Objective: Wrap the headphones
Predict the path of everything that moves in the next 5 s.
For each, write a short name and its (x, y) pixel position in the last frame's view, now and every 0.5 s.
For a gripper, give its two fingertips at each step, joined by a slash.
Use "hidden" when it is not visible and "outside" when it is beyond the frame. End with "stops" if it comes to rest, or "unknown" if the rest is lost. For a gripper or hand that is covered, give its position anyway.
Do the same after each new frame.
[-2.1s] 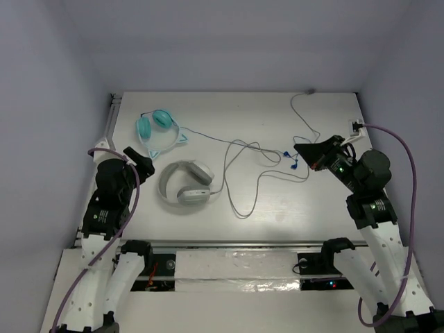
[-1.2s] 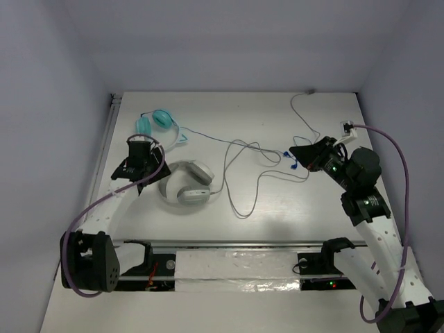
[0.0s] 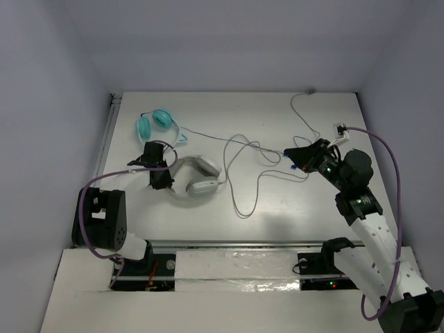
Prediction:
white headphones: (195, 176) (213, 150) (225, 111) (232, 96) (235, 85) (236, 77) (236, 76) (230, 73) (219, 72) (215, 113) (219, 126)
grey headphone cable: (265, 162) (267, 166) (269, 168) (268, 170) (268, 168) (269, 166) (269, 165) (268, 165) (269, 163) (270, 169) (272, 171)
robot's left gripper: (168, 186)/(170, 185) (186, 140)/(189, 140) (197, 115)/(200, 115) (205, 85)/(207, 85) (208, 81)/(211, 81) (211, 77)/(213, 76) (210, 75)/(213, 75) (207, 73)/(210, 72) (184, 58)/(186, 57) (185, 129)/(188, 128) (195, 149)/(198, 148)
robot's right gripper: (285, 150)/(285, 150) (261, 156)/(261, 156) (268, 154)/(275, 148) (268, 160)/(281, 154) (256, 163)/(262, 160) (265, 167)/(274, 162) (256, 165)/(268, 162) (247, 165)/(252, 163) (234, 191)/(234, 191) (232, 182)/(232, 182) (244, 146)/(244, 146)

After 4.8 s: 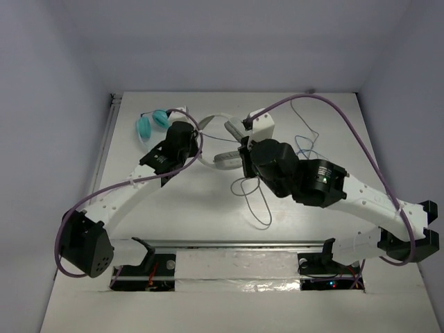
white headphones: (223, 142) (210, 96) (198, 46) (201, 48) (195, 41) (209, 101) (223, 133) (236, 158) (237, 168) (232, 171) (232, 176)
grey headphone cable: (271, 172) (274, 169) (268, 163) (269, 164) (269, 161) (268, 171) (263, 175) (259, 177) (257, 175) (256, 176) (259, 182)
robot's left gripper: (193, 143)/(196, 143) (176, 104)/(180, 103) (151, 38)/(154, 37) (155, 41)/(159, 41) (148, 38)/(152, 37) (180, 111)/(183, 109) (199, 141)/(202, 140) (216, 160)/(218, 160) (209, 161)/(212, 161) (202, 156)/(205, 157) (209, 162)/(212, 163)
robot's right gripper: (241, 150)/(241, 150) (245, 182)/(245, 182) (234, 194)/(247, 186) (230, 180)/(245, 172) (235, 187)/(235, 187) (238, 170)/(238, 170) (210, 194)/(210, 194) (221, 169)/(221, 169) (246, 155)/(246, 155) (253, 175)/(253, 175) (261, 188)/(261, 188)

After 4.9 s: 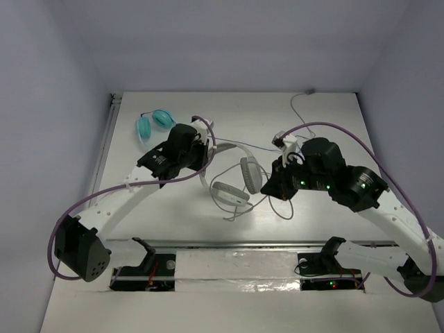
white headphones: (232, 176) (234, 179) (238, 183) (236, 176) (234, 155) (234, 133) (226, 99) (207, 75) (198, 84) (217, 128) (227, 169)
grey headphone cable: (259, 182) (259, 182) (259, 182) (258, 180) (255, 168) (253, 154) (251, 141) (244, 136) (239, 143) (250, 158) (254, 172)
robot's left gripper: (205, 160)/(208, 161) (207, 161)/(210, 163) (214, 165)/(217, 166) (216, 157)/(218, 158) (208, 134)/(210, 134) (208, 125)/(210, 125) (206, 99)/(208, 98) (181, 83)/(183, 81) (167, 104)/(169, 102) (190, 128)/(193, 127) (196, 163)/(199, 164)
robot's right gripper: (261, 190)/(261, 190) (275, 176)/(275, 176) (280, 168)/(280, 168) (266, 175)/(269, 174) (245, 165)/(257, 162) (239, 170)/(248, 166) (238, 177)/(238, 177) (218, 210)/(218, 210) (209, 226)/(209, 226) (223, 202)/(223, 202) (253, 178)/(253, 178)

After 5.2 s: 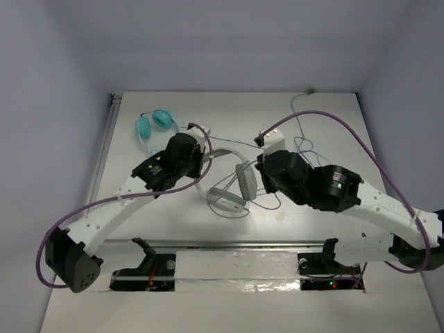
white headphones: (228, 181) (232, 190) (233, 175) (235, 164) (233, 154) (223, 132) (212, 118) (208, 83) (202, 71) (222, 107) (244, 147)
grey headphone cable: (254, 176) (253, 179) (252, 173) (251, 163) (249, 154) (244, 139) (235, 132) (231, 125) (226, 129) (233, 147) (251, 161)
robot's left gripper: (199, 165)/(202, 166) (209, 169)/(212, 170) (209, 155)/(211, 156) (215, 145)/(217, 147) (219, 132)/(221, 133) (215, 111)/(216, 112) (211, 98)/(211, 98) (201, 79)/(202, 78) (177, 83)/(179, 81) (185, 111)/(188, 109) (212, 138)/(216, 138)
robot's right gripper: (261, 170)/(261, 170) (270, 162)/(270, 162) (262, 175)/(262, 175) (253, 167)/(257, 166) (242, 173)/(251, 170) (236, 176)/(245, 174) (230, 185)/(236, 183) (222, 198)/(222, 198) (215, 217)/(215, 217) (216, 216)/(216, 216) (251, 180)/(251, 180)

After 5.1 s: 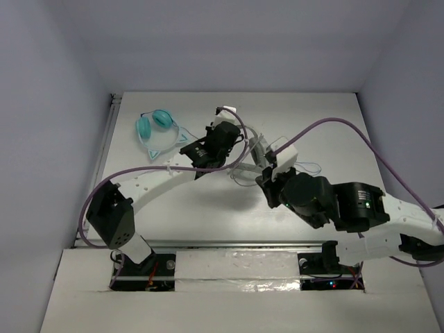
white headphones: (247, 153) (240, 186) (237, 184) (233, 170) (227, 157) (219, 143) (217, 117) (203, 71) (186, 47) (176, 69) (212, 128)
grey headphone cable: (254, 162) (245, 181) (242, 176) (240, 163) (234, 146) (225, 132) (225, 112) (222, 95) (209, 89) (192, 109) (216, 149)
robot's left gripper: (215, 141)/(218, 141) (213, 163)/(216, 165) (208, 159)/(211, 161) (213, 146)/(215, 148) (215, 122)/(217, 124) (211, 103)/(212, 105) (205, 86)/(207, 87) (185, 58)/(186, 57) (172, 56)/(172, 54) (148, 85)/(150, 82) (181, 122)/(185, 121)
robot's right gripper: (256, 177)/(256, 177) (276, 161)/(276, 161) (279, 166)/(279, 166) (259, 170)/(262, 169) (245, 164)/(254, 161) (234, 169)/(243, 165) (239, 165)/(239, 165) (262, 151)/(262, 151) (237, 182)/(237, 182) (210, 205)/(210, 205) (213, 204)/(213, 204)

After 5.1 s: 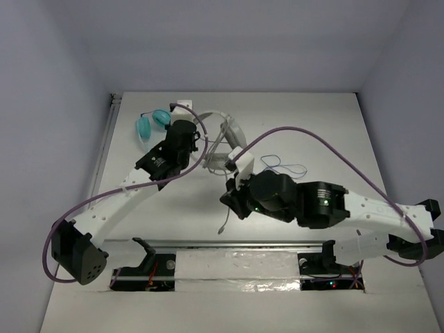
white headphones: (219, 140) (227, 182) (232, 200) (234, 195) (238, 186) (241, 169) (241, 149) (236, 138) (229, 150) (216, 166) (216, 172)
grey headphone cable: (221, 157) (228, 185) (234, 196) (236, 190) (239, 177) (243, 158) (241, 143) (234, 140) (230, 152) (218, 169) (219, 177)
robot's left gripper: (184, 134)/(187, 134) (196, 168)/(199, 170) (205, 173)/(208, 175) (214, 166)/(217, 168) (221, 150)/(223, 153) (220, 134)/(222, 136) (217, 132)/(219, 132) (213, 134)/(215, 133) (196, 160)/(199, 159) (187, 173)/(190, 171) (188, 178)/(190, 177)
robot's right gripper: (221, 197)/(221, 197) (251, 177)/(251, 177) (268, 173)/(268, 173) (263, 171)/(263, 171) (258, 171)/(263, 169) (248, 172)/(251, 171) (238, 175)/(238, 175) (233, 175)/(233, 175) (227, 186)/(228, 187) (221, 192)/(228, 199) (239, 202)/(244, 205)

